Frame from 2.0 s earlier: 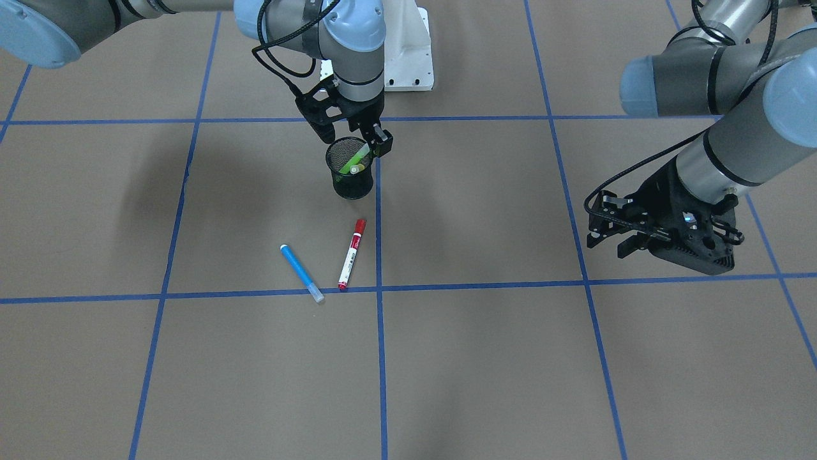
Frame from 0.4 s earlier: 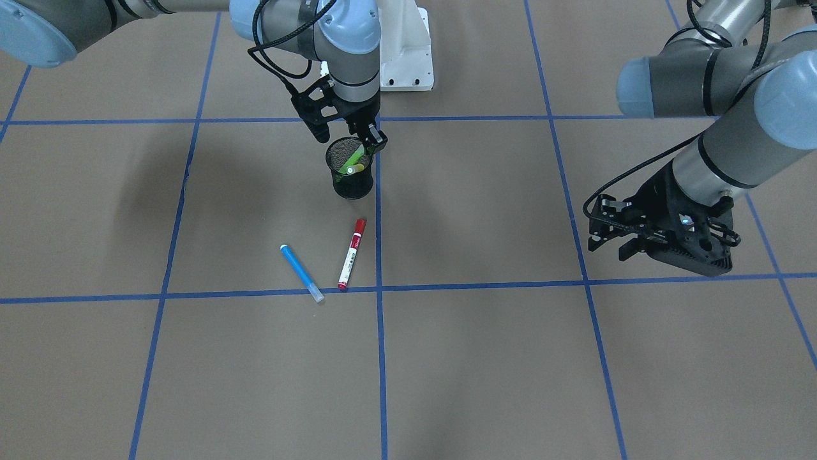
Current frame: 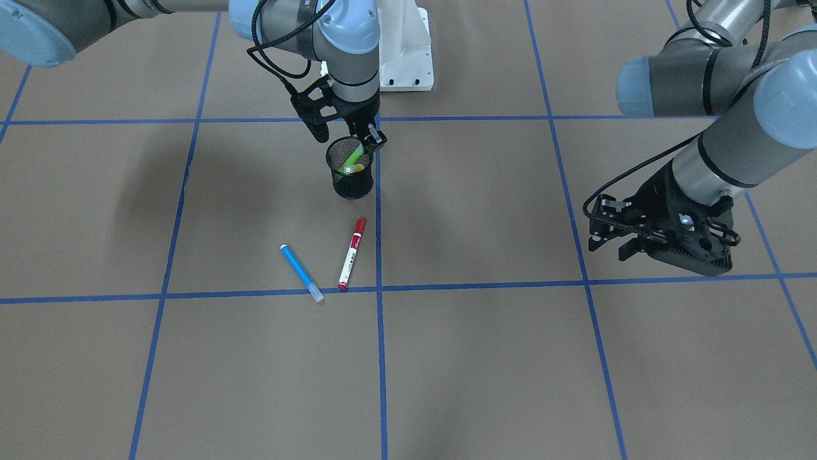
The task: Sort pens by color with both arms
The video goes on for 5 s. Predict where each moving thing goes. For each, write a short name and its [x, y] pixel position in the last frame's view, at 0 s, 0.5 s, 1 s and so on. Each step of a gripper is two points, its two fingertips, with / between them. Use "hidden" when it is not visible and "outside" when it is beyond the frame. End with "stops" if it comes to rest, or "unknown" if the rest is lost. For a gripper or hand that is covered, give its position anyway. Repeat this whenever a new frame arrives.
green marker: [351, 160] [350, 159] [349, 158] [348, 157] [347, 153] [346, 149] [359, 156] [375, 166] [386, 190] [395, 225] [397, 248]
robot's left gripper: [620, 256]/[591, 247] [619, 256]/[591, 247] [616, 255]/[588, 246] [614, 256]/[586, 247] [613, 256]/[585, 247] [612, 256]/[584, 247] [610, 255]/[583, 247] [611, 255]/[585, 247] [620, 238]/[594, 230] [628, 225]/[603, 217] [631, 225]/[605, 217]
robot's right gripper: [367, 153]/[355, 135] [366, 150]/[356, 137] [364, 148]/[356, 137] [360, 146]/[355, 140] [360, 142]/[356, 135] [365, 128]/[360, 122] [387, 110]/[382, 104] [392, 126]/[384, 122] [408, 168]/[398, 166] [406, 214]/[396, 214] [399, 239]/[390, 238]

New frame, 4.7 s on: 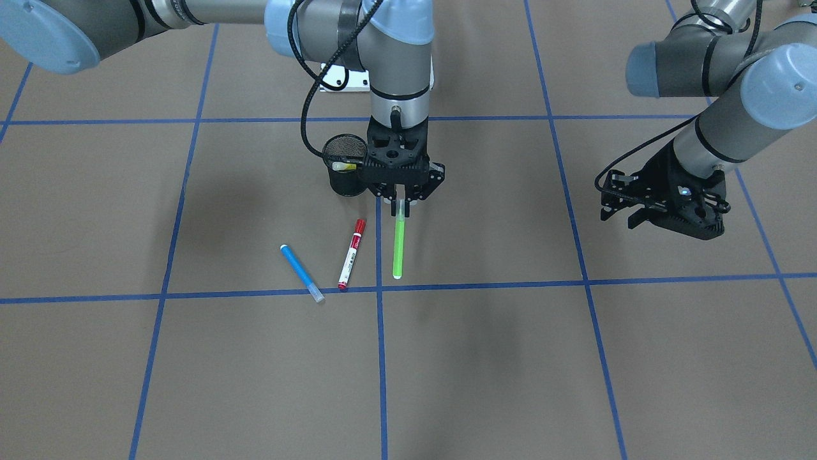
green marker: [398, 241] [396, 253] [394, 265] stops
robot's left gripper: [630, 224]/[605, 217] [631, 225]/[606, 218] [631, 226]/[605, 218] [628, 226]/[603, 219] [611, 224]/[586, 217] [546, 204]/[521, 198] [459, 173]/[436, 167] [396, 151]/[374, 143] [355, 148]/[332, 138] [353, 169]/[330, 160] [350, 168]/[328, 160]
robot's right gripper: [403, 229]/[394, 228] [396, 242]/[387, 242] [399, 241]/[388, 241] [413, 236]/[374, 235] [385, 206]/[336, 208] [301, 199]/[248, 206] [218, 209]/[158, 219] [190, 210]/[128, 221] stops

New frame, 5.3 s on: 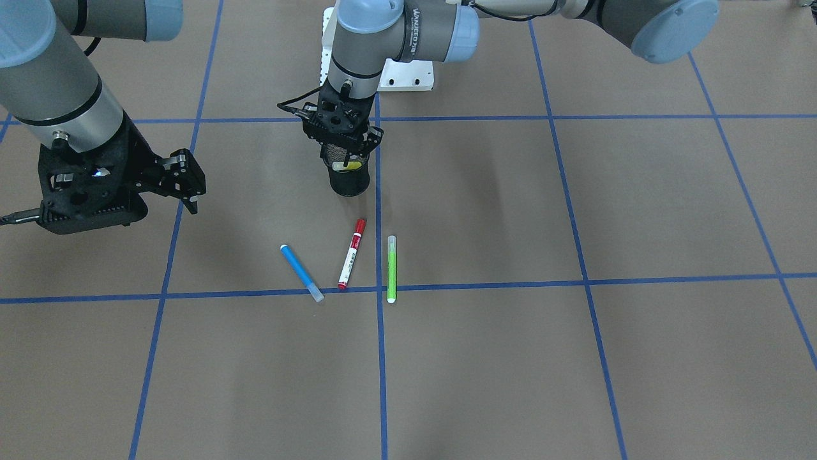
yellow marker: [346, 166] [346, 166] [346, 166] [346, 166] [346, 166] [345, 166] [345, 166] [346, 159] [347, 151] [373, 163] [399, 176]
robot's left gripper: [345, 164]/[324, 156] [341, 167]/[320, 159] [345, 172]/[324, 165] [347, 174]/[329, 167] [346, 174]/[331, 168] [349, 175]/[334, 170] [348, 175]/[337, 171] [346, 173]/[338, 170] [350, 161]/[341, 158] [353, 151]/[343, 147] [388, 169]/[377, 166]

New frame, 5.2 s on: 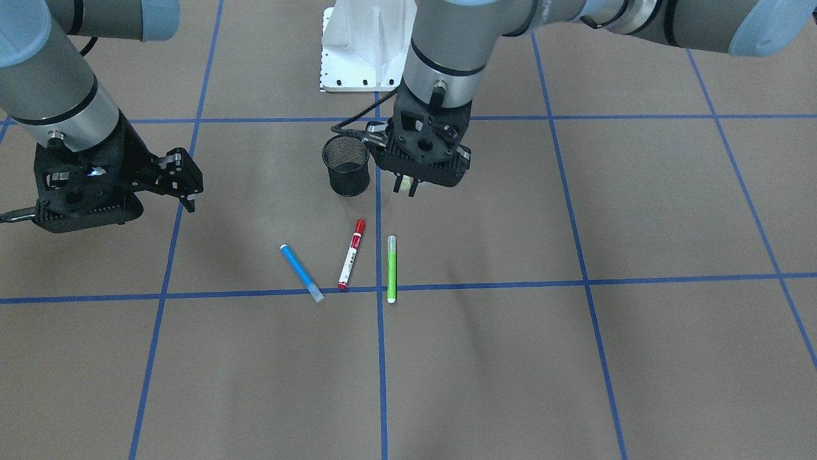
yellow marker: [407, 180] hidden hidden hidden hidden hidden hidden hidden hidden [420, 259] [420, 259]
robot's left gripper: [407, 189]/[396, 186] [451, 258]/[440, 256] [460, 287]/[450, 285] [441, 271]/[432, 270] [435, 261]/[426, 260] [434, 265]/[425, 264] [426, 267]/[417, 267] [423, 266]/[414, 265] [429, 266]/[406, 265] [455, 265]/[408, 261] [543, 253]/[491, 247]
robot's right gripper: [190, 208]/[127, 219] [189, 206]/[125, 218] [190, 202]/[125, 214] [191, 201]/[126, 213] [191, 200]/[126, 212] [190, 200]/[125, 212] [190, 200]/[125, 212] [191, 200]/[125, 212] [192, 199]/[126, 211] [184, 201]/[116, 213] [164, 207]/[93, 219]

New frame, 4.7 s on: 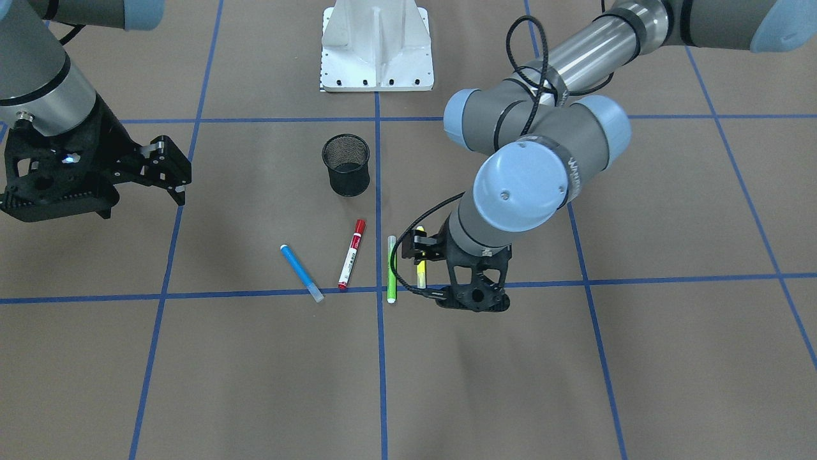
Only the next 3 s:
robot's left gripper: [489, 263]/[436, 257] [592, 241]/[540, 234] [712, 233]/[656, 223] outside/[763, 225] outside/[805, 213] outside/[801, 175] outside/[803, 139]
robot's right gripper: [177, 202]/[108, 214] [141, 218]/[69, 228] [71, 271]/outside outside outside outside outside

